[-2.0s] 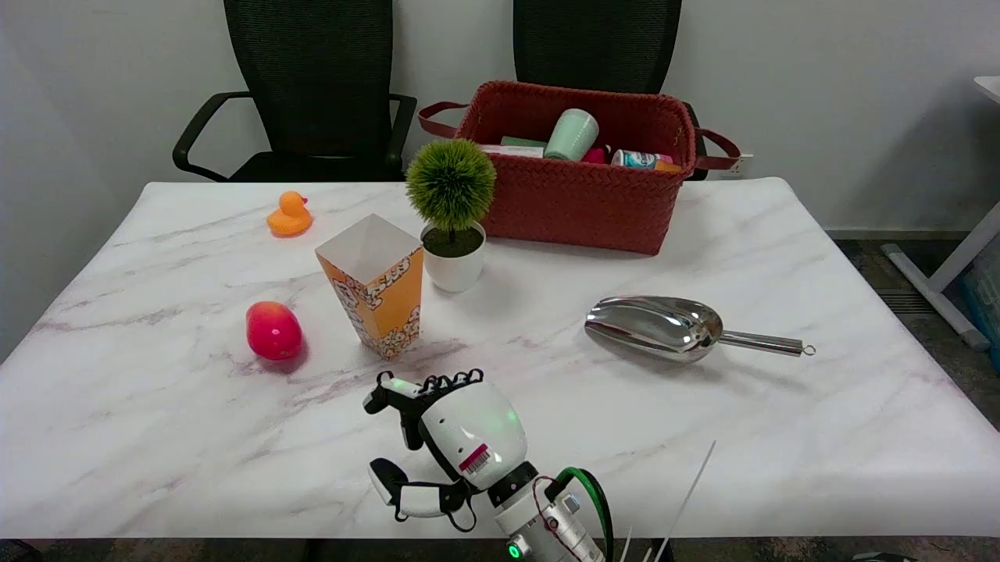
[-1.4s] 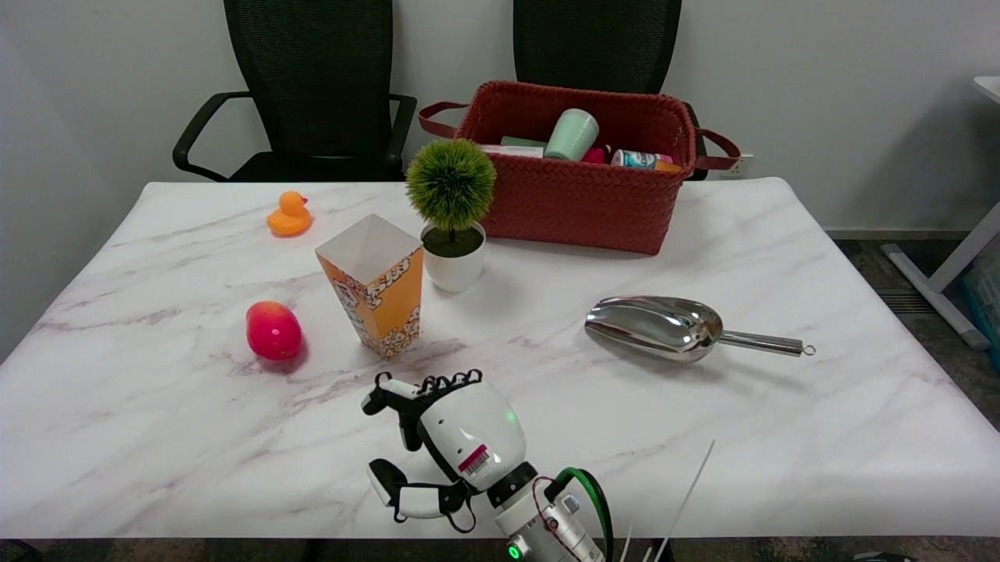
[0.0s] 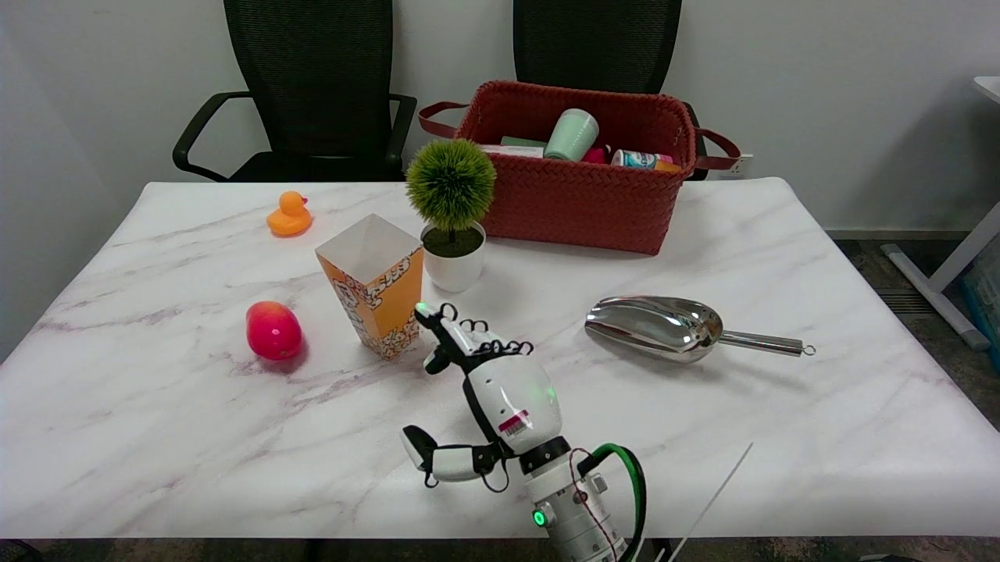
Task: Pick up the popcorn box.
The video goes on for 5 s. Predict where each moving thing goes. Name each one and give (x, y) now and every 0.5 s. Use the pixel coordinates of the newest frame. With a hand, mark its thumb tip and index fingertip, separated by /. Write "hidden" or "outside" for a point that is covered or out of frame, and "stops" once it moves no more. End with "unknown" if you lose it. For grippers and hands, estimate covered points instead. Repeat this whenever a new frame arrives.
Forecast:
white five-fingered robot hand: (406, 428)/(419, 308) (406, 429)/(462, 276) (410, 401)/(493, 247) (417, 359)/(500, 236) (417, 331)/(492, 234) (409, 323)/(483, 236) (402, 323)/(467, 246) (394, 323)/(453, 252) (381, 333)/(453, 251) (370, 350)/(445, 254) (363, 358)/(441, 254)

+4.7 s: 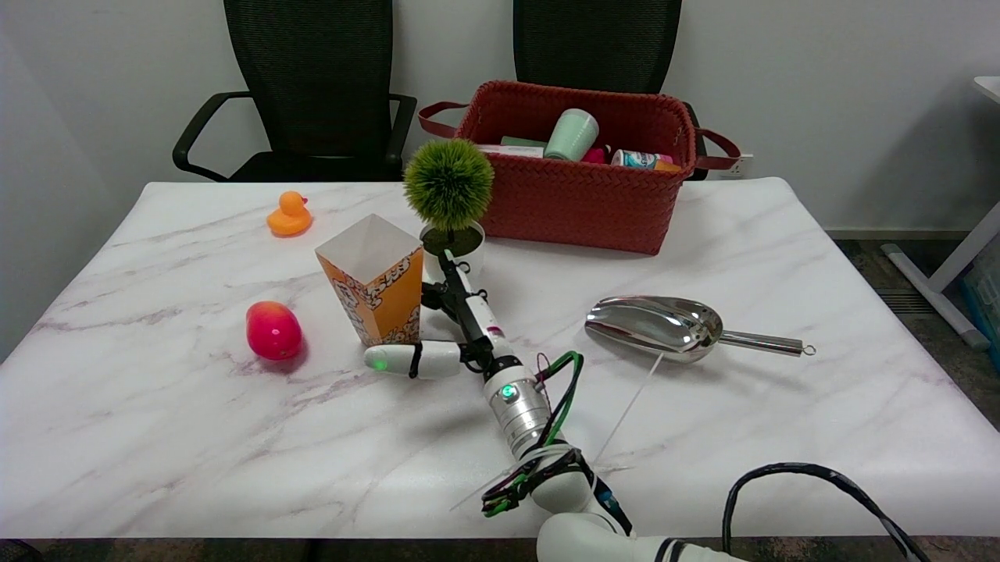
white five-fingered robot hand: (366, 357)/(442, 254) (361, 358)/(440, 254) (357, 359)/(438, 254) (353, 359)/(436, 254) (354, 355)/(437, 253) (355, 347)/(438, 247) (356, 342)/(441, 243) (352, 341)/(436, 243) (348, 341)/(432, 242) stops

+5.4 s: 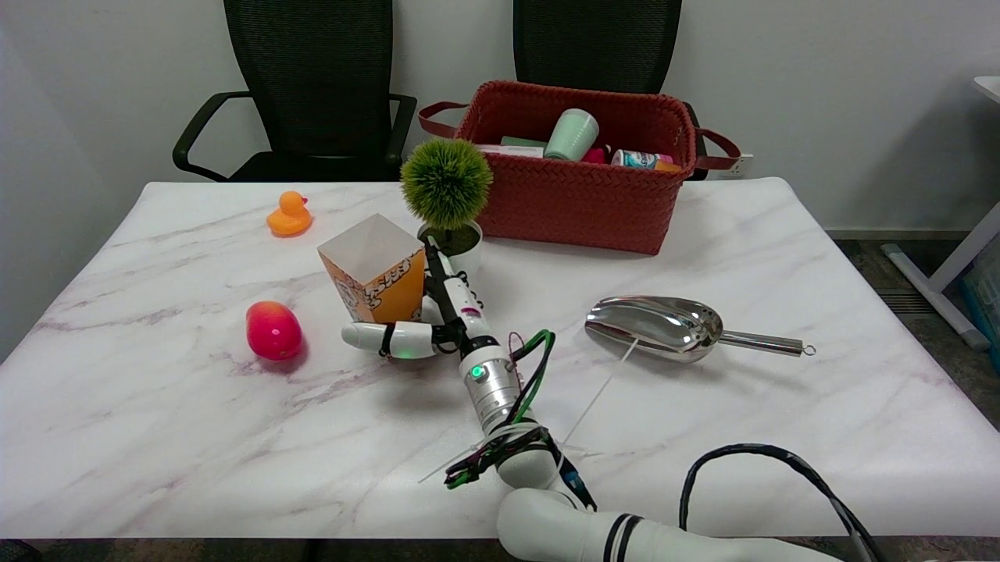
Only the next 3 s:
orange popcorn box: (377, 283) (376, 284) (374, 288) (375, 286) (378, 278) (383, 268) (392, 254)
white five-fingered robot hand: (342, 333)/(427, 239) (341, 327)/(423, 236) (342, 322)/(410, 251) (345, 314)/(404, 255) (348, 305)/(404, 244) (354, 293)/(408, 233) (365, 277)/(417, 219)

